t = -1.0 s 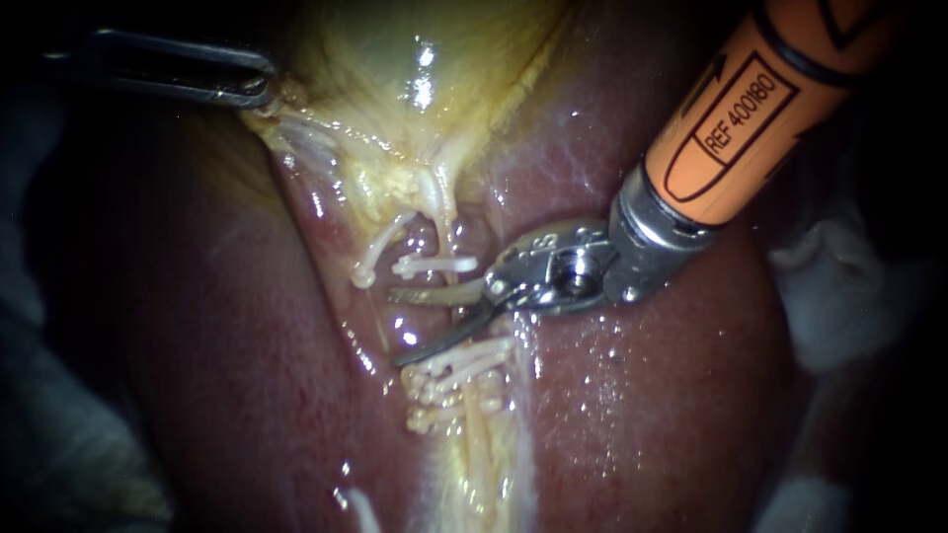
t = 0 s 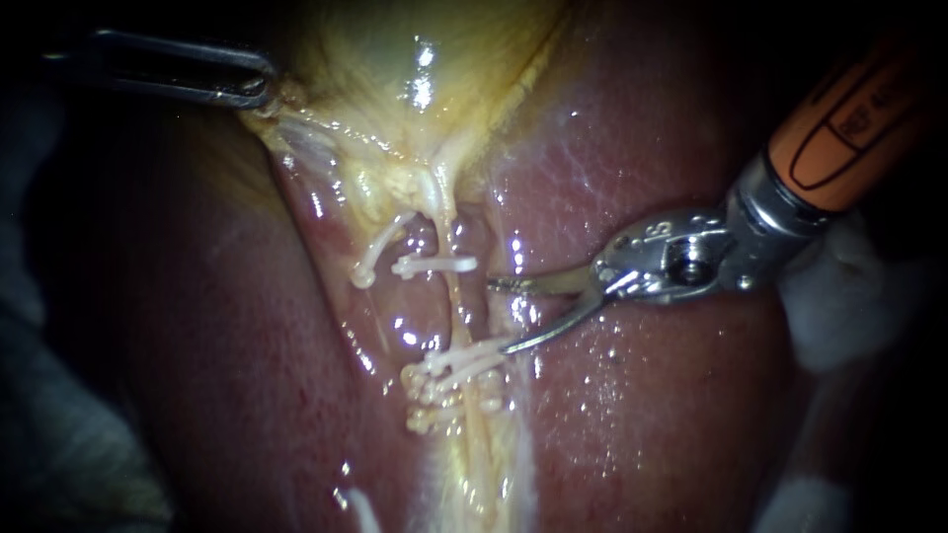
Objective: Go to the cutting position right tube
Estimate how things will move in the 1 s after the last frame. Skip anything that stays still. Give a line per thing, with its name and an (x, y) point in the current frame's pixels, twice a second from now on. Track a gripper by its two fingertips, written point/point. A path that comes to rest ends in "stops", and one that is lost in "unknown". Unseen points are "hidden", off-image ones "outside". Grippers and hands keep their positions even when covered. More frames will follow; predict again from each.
right gripper: (487, 283)/(501, 352) (459, 292)/(468, 354) (398, 292)/(410, 354)

